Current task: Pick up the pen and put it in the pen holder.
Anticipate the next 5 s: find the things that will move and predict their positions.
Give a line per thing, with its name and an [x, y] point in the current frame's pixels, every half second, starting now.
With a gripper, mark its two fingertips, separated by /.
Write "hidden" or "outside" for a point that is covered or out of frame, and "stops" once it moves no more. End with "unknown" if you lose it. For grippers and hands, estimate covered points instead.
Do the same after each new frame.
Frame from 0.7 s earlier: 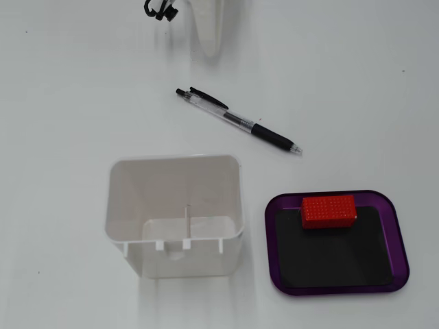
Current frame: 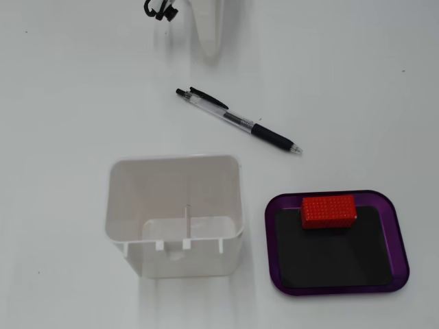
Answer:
black and clear pen: [239, 122] [239, 122] [239, 122] [239, 122] [240, 121] [239, 109] [177, 64] [126, 13] [179, 64] [97, 178] [72, 156]
white plastic pen holder: [175, 215] [175, 215] [175, 215] [175, 215] [175, 215] [175, 215] [175, 215] [175, 215] [160, 214] [132, 211] [132, 211]
white robot gripper: [210, 56]/[215, 54] [214, 73]/[224, 66] [218, 91]/[234, 78] [223, 108]/[242, 91] [230, 122]/[243, 108] [234, 116]/[241, 106] [175, 69]/[177, 67] [97, 16]/[95, 24] outside [129, 165]/[107, 169] [94, 145]/[76, 151]

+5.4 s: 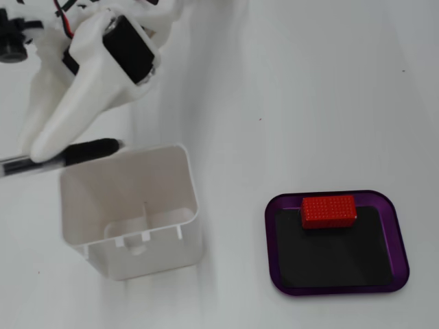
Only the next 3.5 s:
black and clear pen: [34, 162] [37, 158] [123, 215] [119, 212] stops
white robot gripper: [38, 159]/[27, 159] [47, 154]/[33, 155] [62, 143]/[32, 159] [78, 105]/[54, 129] [123, 85]/[112, 100] [169, 65]/[170, 71] [188, 53]/[196, 54] [193, 53]/[199, 51]

